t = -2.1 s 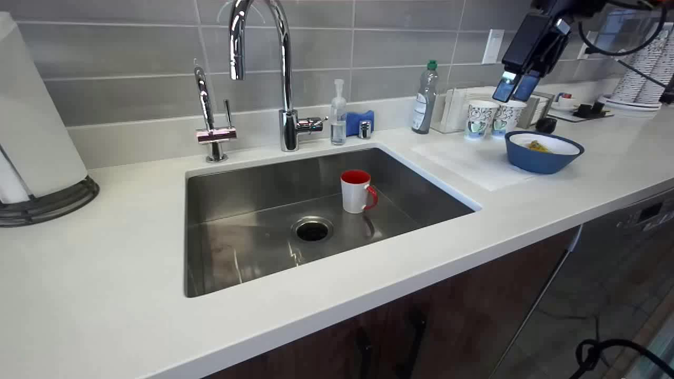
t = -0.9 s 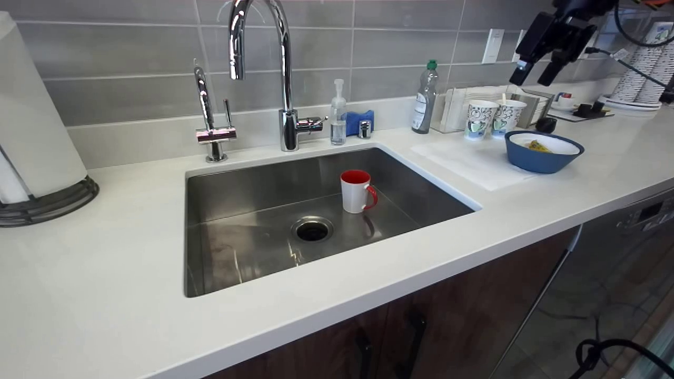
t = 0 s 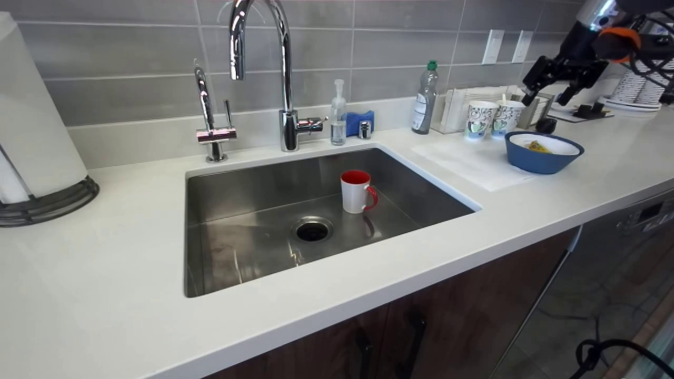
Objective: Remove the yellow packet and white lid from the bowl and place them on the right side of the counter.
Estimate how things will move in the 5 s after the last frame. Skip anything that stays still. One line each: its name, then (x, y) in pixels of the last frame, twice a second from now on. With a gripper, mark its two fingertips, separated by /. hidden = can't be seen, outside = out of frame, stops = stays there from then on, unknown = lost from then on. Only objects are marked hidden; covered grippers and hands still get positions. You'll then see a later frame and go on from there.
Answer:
gripper: (559, 103)/(526, 104) (560, 105)/(525, 105) (572, 110)/(531, 108) (565, 123)/(527, 119) (541, 135)/(525, 133) (535, 139)/(520, 137) (541, 141)/(524, 140) (538, 140)/(530, 140) (540, 138)/(529, 137) (549, 139)/(537, 138) (549, 141)/(541, 140)

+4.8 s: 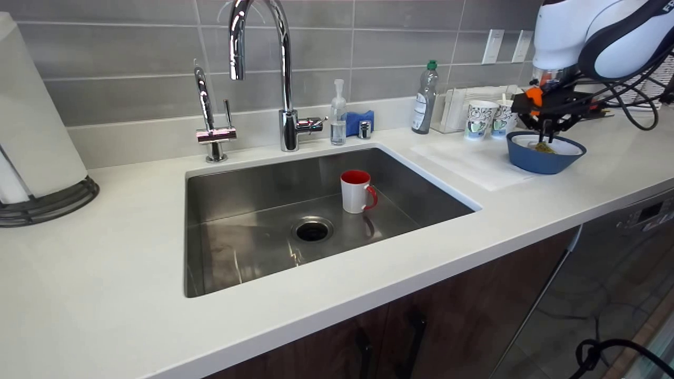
yellow packet: (544, 149) (544, 149) (544, 149) (544, 149) (545, 149) (547, 149) (549, 144) (549, 116) (572, 91) (585, 91) (575, 117)
gripper: (549, 140)/(541, 139) (550, 142)/(540, 142) (547, 143)/(537, 143) (543, 143)/(531, 142) (541, 146)/(532, 145) (537, 143)/(536, 143) (537, 132)/(537, 132) (540, 100)/(540, 100) (572, 63)/(572, 63) (579, 78)/(579, 78) (570, 105)/(570, 105)

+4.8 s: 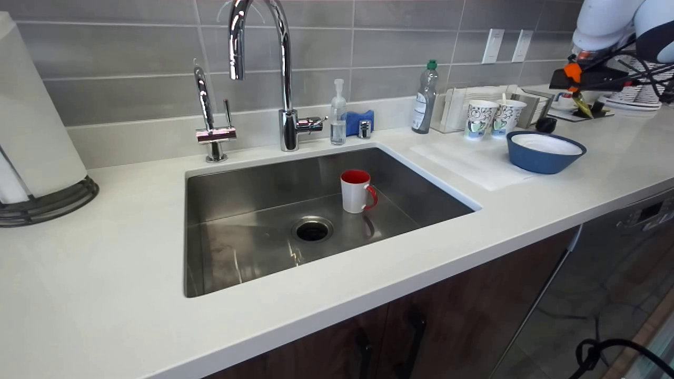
yellow packet: (582, 106) (564, 132) (558, 138) stops
gripper: (574, 94)/(574, 94) (569, 118)/(560, 118) (564, 130)/(537, 127) (557, 124)/(522, 118) (559, 128)/(521, 123) (562, 135)/(526, 133) (556, 141)/(539, 140) (555, 147)/(530, 146) (550, 153)/(527, 153) (542, 159)/(531, 159) (535, 154)/(533, 154)

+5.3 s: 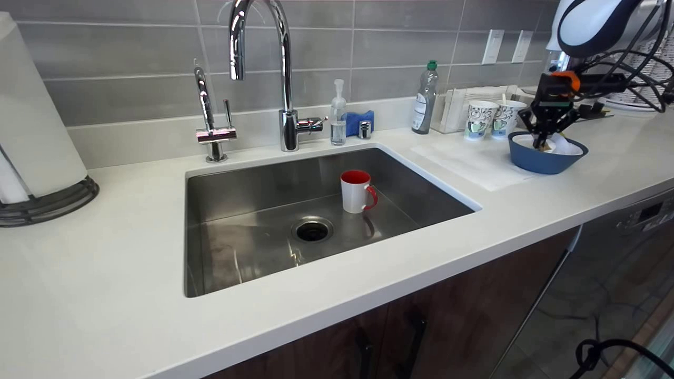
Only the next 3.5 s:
white lid: (551, 148) (559, 130) (573, 114) (571, 120) (566, 130) (562, 138) stops
gripper: (538, 147)/(536, 147) (548, 126)/(546, 126) (561, 110)/(559, 110) (573, 105)/(571, 105) (569, 129)/(559, 129) (573, 122)/(545, 121) (576, 121)/(538, 119) (581, 113)/(542, 109)

